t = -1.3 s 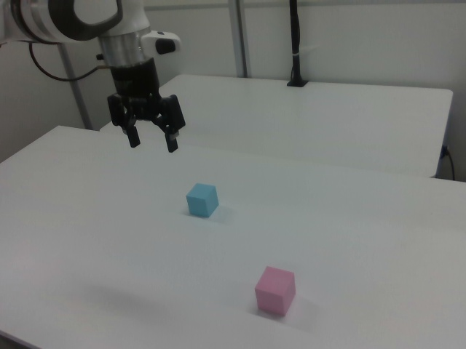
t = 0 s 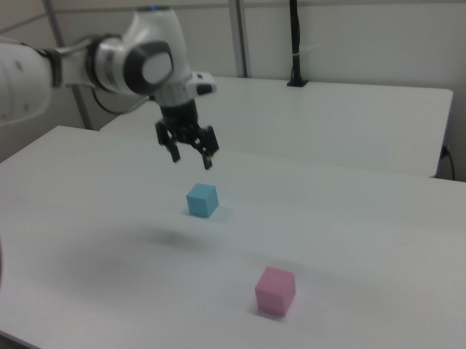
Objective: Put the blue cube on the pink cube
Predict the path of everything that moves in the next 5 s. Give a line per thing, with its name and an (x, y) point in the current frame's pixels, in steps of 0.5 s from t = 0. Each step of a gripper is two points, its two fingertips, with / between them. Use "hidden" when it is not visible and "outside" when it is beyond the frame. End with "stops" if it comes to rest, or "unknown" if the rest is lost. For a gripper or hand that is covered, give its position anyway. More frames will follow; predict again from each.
blue cube: (202, 200) (202, 200) (203, 201) (221, 207) (239, 217) (262, 244) (277, 265) (276, 270) (275, 275) stops
gripper: (209, 169)/(180, 162) (213, 189)/(186, 184) (211, 200)/(187, 197) (213, 172)/(196, 170) (259, 217)/(237, 214) (296, 262)/(273, 259) (291, 258)/(269, 252) (287, 266)/(264, 259) (294, 267)/(255, 254) (292, 264)/(254, 250) (289, 266)/(256, 252)

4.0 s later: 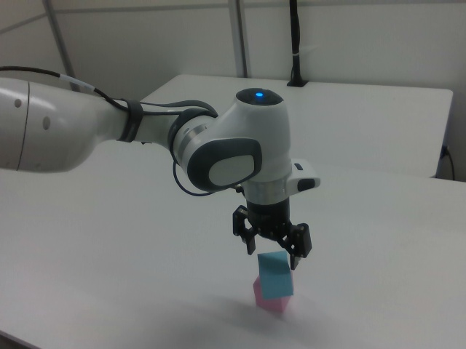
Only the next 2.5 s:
gripper: (295, 267)/(255, 254) (292, 264)/(254, 250) (289, 266)/(256, 252) (292, 271)/(261, 255) (299, 266)/(263, 248) (238, 193)/(201, 183)

